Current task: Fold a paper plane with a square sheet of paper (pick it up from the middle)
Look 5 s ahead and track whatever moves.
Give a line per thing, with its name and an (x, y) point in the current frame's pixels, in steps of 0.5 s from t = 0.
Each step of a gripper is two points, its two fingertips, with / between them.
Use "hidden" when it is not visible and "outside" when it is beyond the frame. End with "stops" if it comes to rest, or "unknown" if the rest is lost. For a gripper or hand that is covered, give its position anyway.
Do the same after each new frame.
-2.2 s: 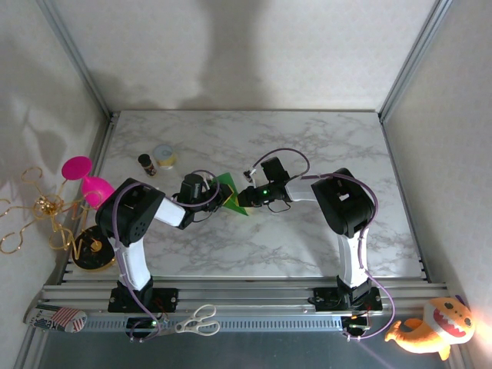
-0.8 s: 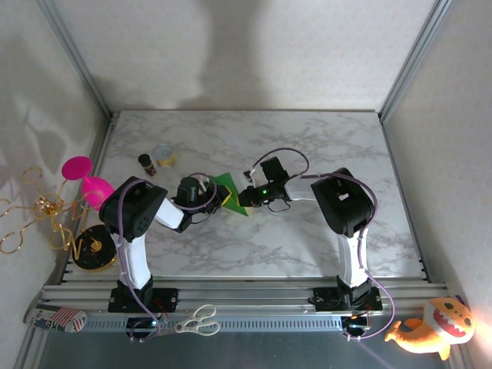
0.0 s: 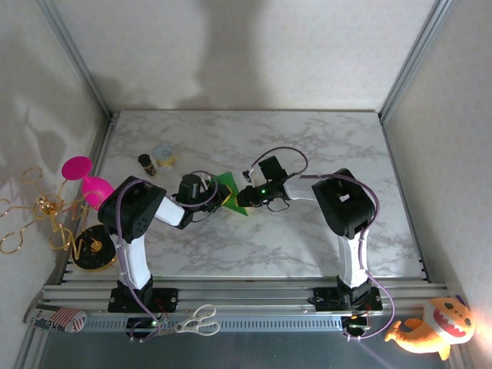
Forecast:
robot's right gripper: (237, 204)/(239, 204) (242, 199)/(244, 199) (237, 201)/(239, 201) (239, 203)/(240, 203) (240, 204)/(242, 204) (240, 204)/(242, 204) (241, 206)/(243, 206) (243, 208)/(245, 207) (246, 212)/(248, 211) (245, 206)/(247, 206) (240, 201)/(242, 201)

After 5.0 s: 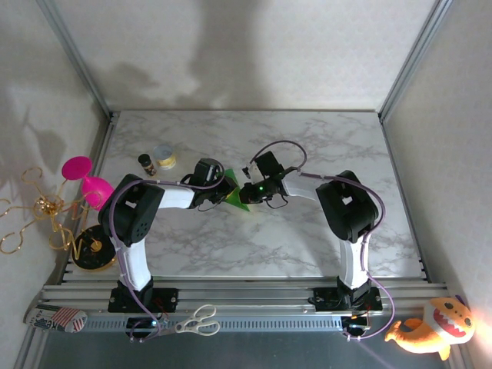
robot's left gripper: (232, 192)/(235, 189) (232, 191)/(236, 187) (225, 186)/(229, 183) (228, 185)/(231, 183) (228, 183)/(231, 181) (228, 183)/(230, 182) (228, 184)/(230, 182) (227, 183)/(231, 181) (228, 182)/(232, 180) (227, 177)/(231, 176) (199, 161)/(204, 159)

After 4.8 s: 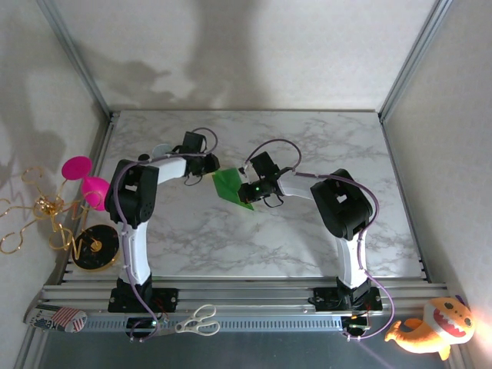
robot's left gripper: (212, 167)/(217, 165) (212, 158)/(216, 156) (228, 181)/(229, 181) (228, 182)/(228, 181) (227, 181)/(227, 181) (228, 181)/(228, 181) (231, 180)/(232, 179) (230, 181)/(231, 180) (230, 181)/(231, 180) (231, 180)/(234, 178) (221, 171)/(228, 165)
robot's right gripper: (242, 199)/(242, 199) (242, 199)/(242, 199) (242, 199)/(242, 199) (241, 201)/(242, 201) (239, 197)/(240, 197) (237, 196)/(238, 196) (237, 196)/(238, 196) (244, 204)/(244, 204) (251, 215)/(252, 215) (251, 203)/(253, 203) (242, 187)/(248, 187)

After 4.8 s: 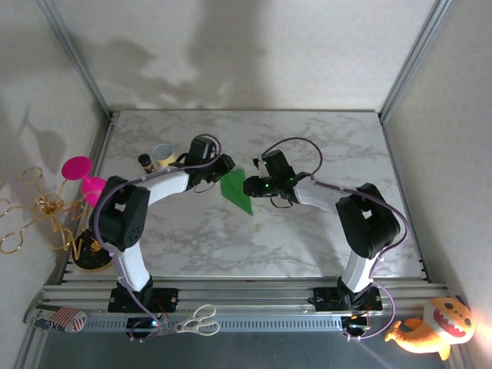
green folded paper: (236, 189) (236, 189) (235, 188) (231, 174) (229, 167) (228, 164) (227, 164) (222, 162) (204, 158) (209, 169) (222, 175)
robot's left gripper: (226, 170)/(232, 165) (221, 183)/(227, 176) (217, 186)/(223, 177) (217, 174)/(222, 164) (227, 170)/(231, 163) (232, 164)/(233, 161) (232, 165)/(233, 164) (226, 162)/(226, 162) (209, 153)/(210, 153) (213, 172)/(213, 172) (223, 179)/(227, 181)
robot's right gripper: (244, 189)/(250, 189) (240, 184)/(245, 185) (238, 183)/(239, 183) (235, 163)/(235, 163) (232, 161)/(232, 161) (233, 160)/(233, 160) (234, 158)/(234, 160) (254, 150)/(260, 156) (281, 146)/(296, 151) (289, 155)/(305, 161) (293, 161)/(308, 168)

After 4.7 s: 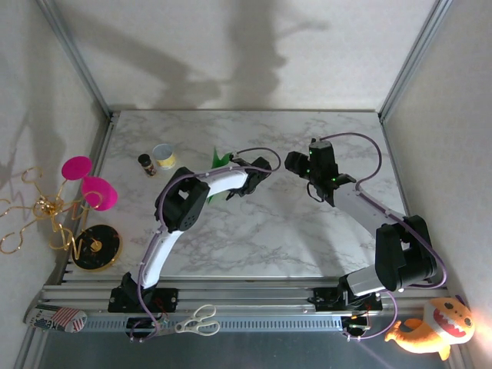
green folded paper: (218, 174) (224, 176) (230, 178) (236, 180) stops
robot's left gripper: (219, 178)/(220, 179) (222, 179)/(228, 181) (231, 181)/(242, 182) (251, 183)/(263, 184) (242, 186)/(247, 185) (231, 186)/(232, 186) (227, 189)/(228, 189) stops
robot's right gripper: (291, 159)/(307, 165) (294, 161)/(308, 168) (297, 160)/(311, 168) (300, 157)/(314, 166) (299, 157)/(312, 166) (293, 161)/(305, 169) (274, 175)/(284, 183) (249, 188)/(254, 193) (247, 186)/(251, 190) (240, 185)/(244, 188) (242, 188)/(243, 189)

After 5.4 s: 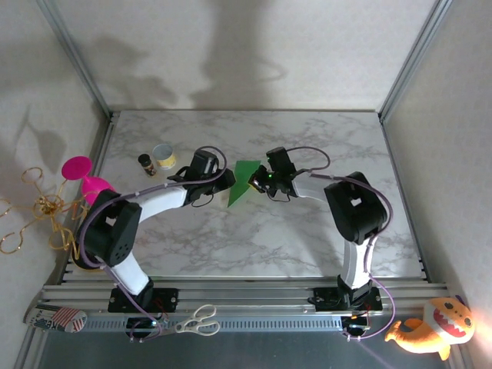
green folded paper: (242, 180) (257, 179) (260, 186) (260, 187) (260, 189) (261, 189) (263, 190) (261, 190) stops
robot's left gripper: (224, 182)/(232, 178) (240, 189)/(255, 195) (250, 198)/(260, 208) (250, 198)/(256, 204) (251, 202)/(253, 204) stops
robot's right gripper: (249, 184)/(250, 184) (262, 183)/(262, 184) (265, 188)/(265, 188) (264, 189)/(264, 190) (262, 188)/(267, 194) (264, 183)/(272, 193) (269, 177)/(280, 186) (271, 186)/(282, 193) (268, 189)/(277, 194) (262, 187)/(273, 192) (260, 187)/(273, 192)

